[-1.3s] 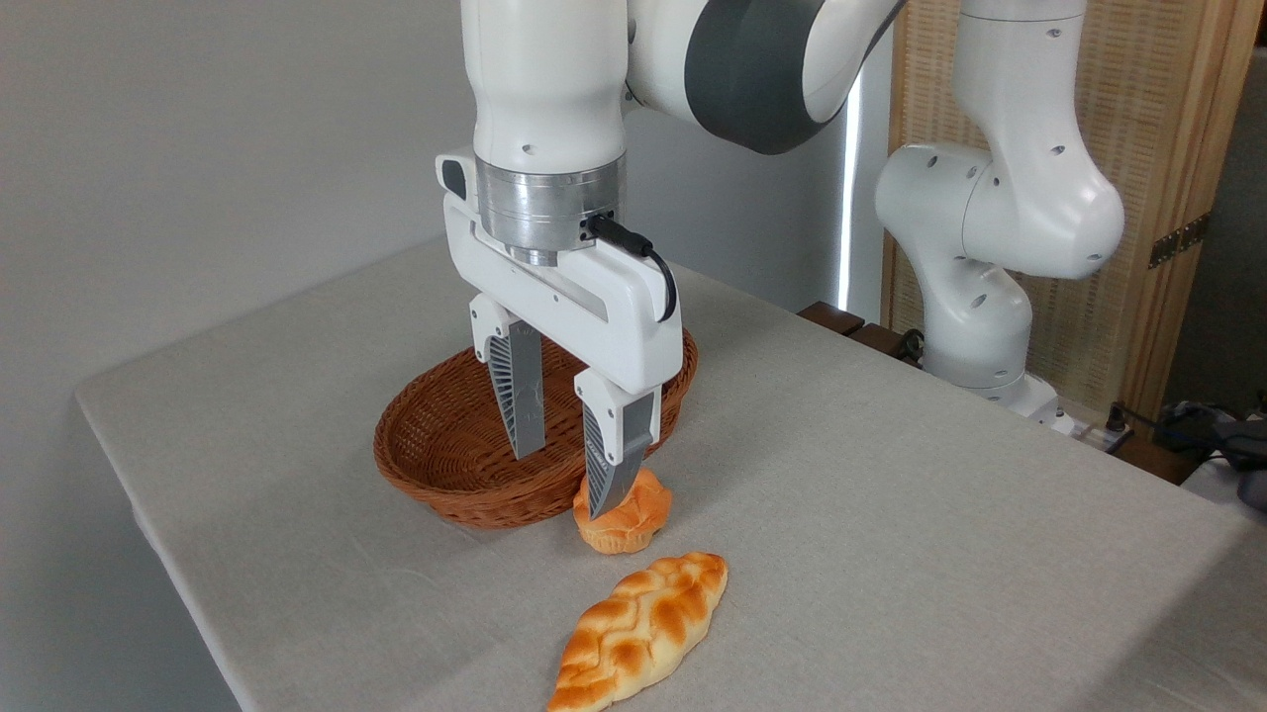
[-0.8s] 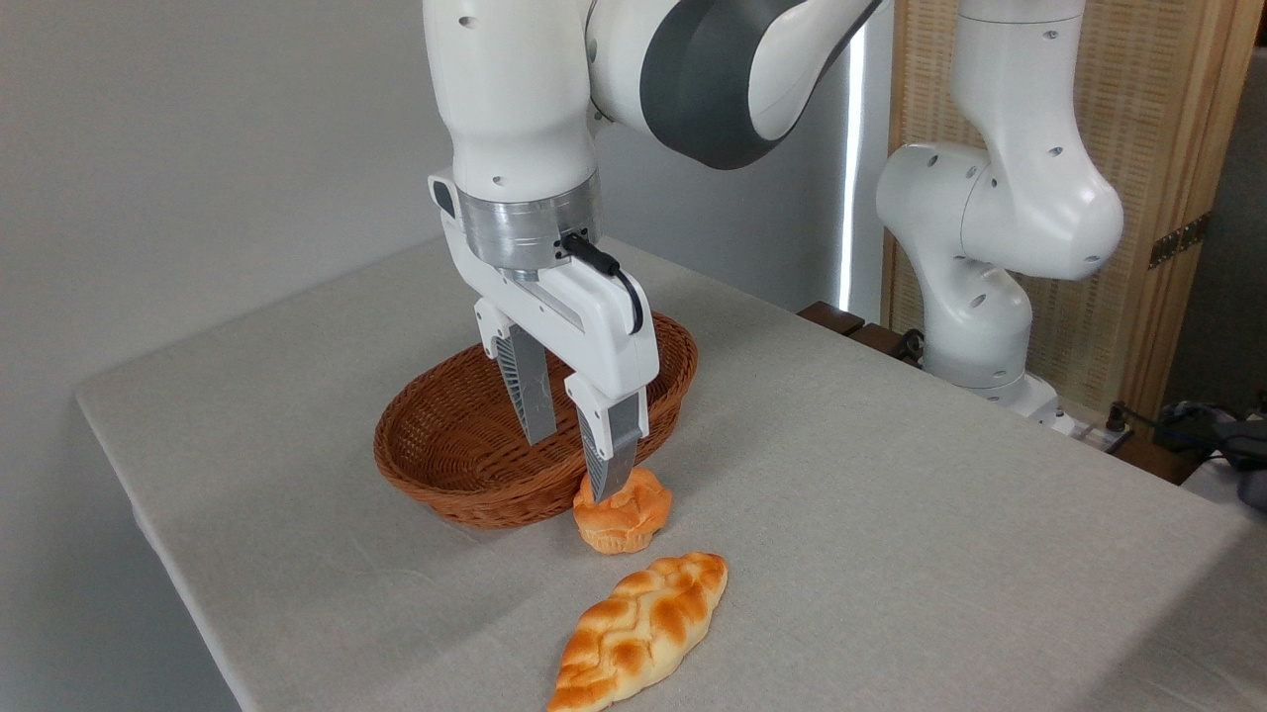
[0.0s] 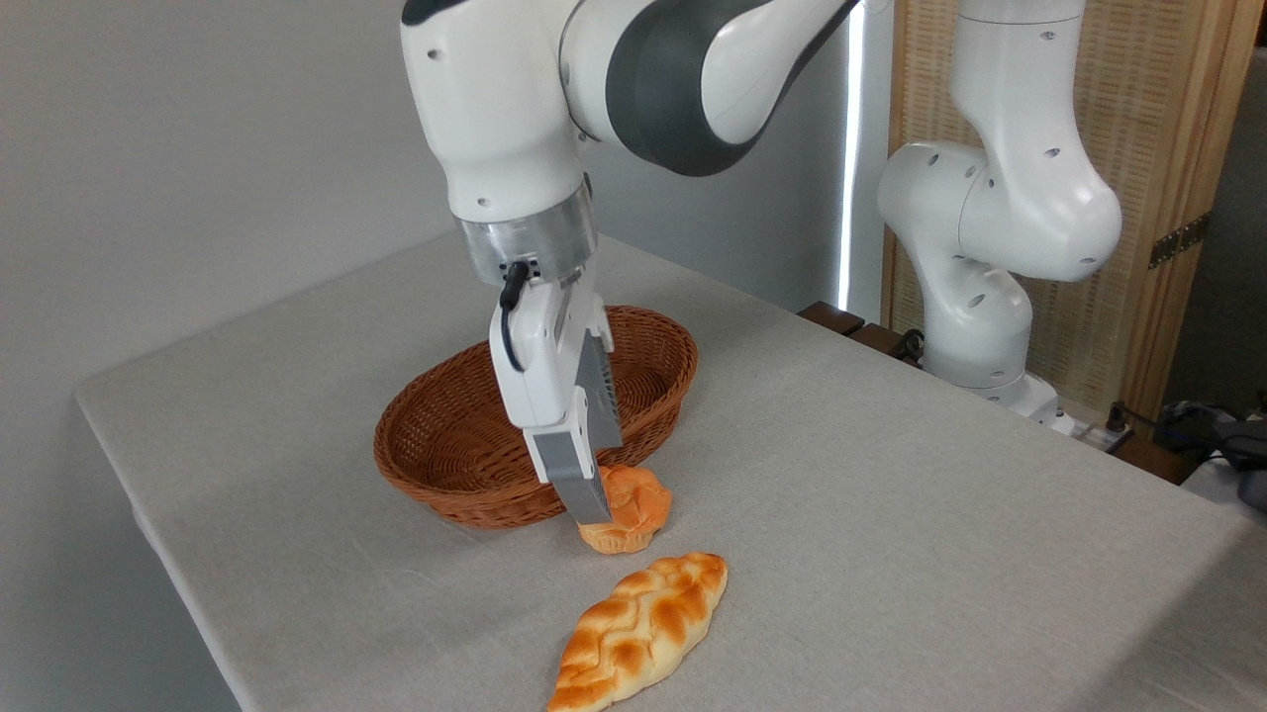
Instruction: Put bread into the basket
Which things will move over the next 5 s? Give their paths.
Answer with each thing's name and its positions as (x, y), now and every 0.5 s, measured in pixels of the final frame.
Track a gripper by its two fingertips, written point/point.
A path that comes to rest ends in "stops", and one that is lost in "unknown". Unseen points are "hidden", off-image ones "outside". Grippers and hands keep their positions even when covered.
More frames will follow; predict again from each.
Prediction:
small orange croissant-shaped bread: (622, 508) (622, 507) (621, 507) (620, 511) (621, 514) (615, 503) (540, 444) (500, 414) (520, 435) (535, 449) (535, 449)
white robot gripper with gray fingers: (596, 522)/(612, 447) (618, 531)/(646, 459) (616, 540)/(652, 476) (624, 541)/(656, 490) (634, 529)/(649, 499) (632, 515)/(643, 489) (563, 449)/(566, 425) (527, 413)/(518, 390) (534, 420)/(505, 384) (540, 436)/(497, 387) (550, 456)/(497, 402)

